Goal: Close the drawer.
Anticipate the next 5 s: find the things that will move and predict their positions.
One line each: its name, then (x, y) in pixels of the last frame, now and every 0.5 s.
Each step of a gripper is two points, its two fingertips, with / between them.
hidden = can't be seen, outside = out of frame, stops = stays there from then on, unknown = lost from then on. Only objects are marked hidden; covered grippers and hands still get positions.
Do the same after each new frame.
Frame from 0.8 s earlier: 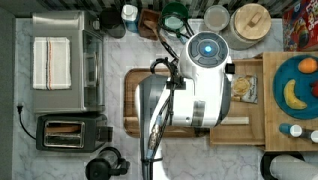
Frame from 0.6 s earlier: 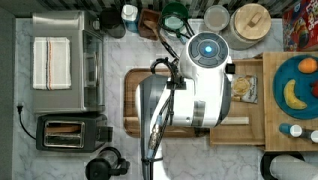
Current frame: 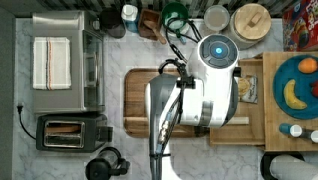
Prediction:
wooden drawer with black handle: (238, 102) (238, 102) (238, 102) (238, 102) (238, 102) (238, 102) (242, 102) (247, 102) (260, 102) (276, 102) (286, 102)
bag of chips: (236, 88) (236, 88) (236, 88) (236, 88) (236, 88) (236, 88) (240, 88) (244, 88) hidden hidden hidden
white wrapped stick: (235, 120) (235, 120) (235, 120) (235, 120) (235, 120) (235, 120) (239, 120) (243, 120) hidden hidden hidden
gripper: (194, 88)/(189, 83) (192, 91)/(173, 83) (178, 106)/(163, 104) (170, 104)/(166, 104) (176, 98)/(172, 97) (184, 101)/(180, 101) (194, 102)/(190, 102) (202, 101)/(198, 102) (214, 98)/(211, 100) (235, 97)/(231, 97) (246, 96)/(242, 97)

